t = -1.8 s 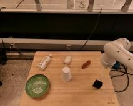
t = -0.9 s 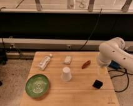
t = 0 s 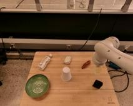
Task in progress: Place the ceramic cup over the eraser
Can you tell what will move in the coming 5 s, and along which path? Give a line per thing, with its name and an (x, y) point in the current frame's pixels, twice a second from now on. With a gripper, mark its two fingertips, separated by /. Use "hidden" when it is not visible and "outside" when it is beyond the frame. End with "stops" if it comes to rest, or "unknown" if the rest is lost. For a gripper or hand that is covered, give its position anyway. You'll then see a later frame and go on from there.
robot's right gripper: (96, 74)/(91, 60) (93, 74)/(88, 59) (90, 73)/(85, 59) (88, 73)/(82, 59) (85, 74)/(79, 60) (83, 74)/(76, 61) (81, 74)/(74, 61) (79, 75)/(72, 63) (78, 76)/(70, 64) (76, 76)/(67, 65) (76, 77)/(66, 67)

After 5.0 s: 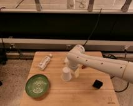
white cup: (66, 74) (66, 74) (66, 74) (66, 74) (66, 74) (66, 74) (66, 74) (67, 74) (69, 73) (72, 72) (74, 72)
robot's right gripper: (76, 77)/(66, 67) (75, 77)/(65, 67) (72, 77)/(61, 68) (71, 77)/(59, 69) (71, 76)/(61, 69) (67, 75)/(64, 73) (66, 74)/(65, 74) (66, 73)/(66, 72) (67, 71)/(66, 70) (71, 67)/(70, 66) (75, 64)/(74, 63)

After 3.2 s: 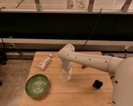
white cup: (65, 74) (68, 74) (70, 73) (73, 72) (75, 71) (78, 71) (80, 70) (83, 69) (85, 69) (88, 68) (90, 67)
robot's right gripper: (66, 74)/(65, 74) (67, 72)/(66, 71) (69, 69)/(69, 68) (71, 66)/(71, 65) (76, 63)/(75, 62) (78, 62)/(77, 62) (79, 62)/(78, 61) (82, 62)/(81, 62) (86, 64)/(85, 63) (89, 65)/(88, 64) (93, 66)/(92, 66)

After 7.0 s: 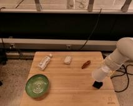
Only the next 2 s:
white cup: (101, 74) (104, 77) (105, 78) (104, 79) (103, 80)
robot's right gripper: (104, 73)/(103, 72) (107, 76)/(106, 75) (108, 77)/(107, 76) (110, 77)/(109, 76) (106, 79)/(105, 78)

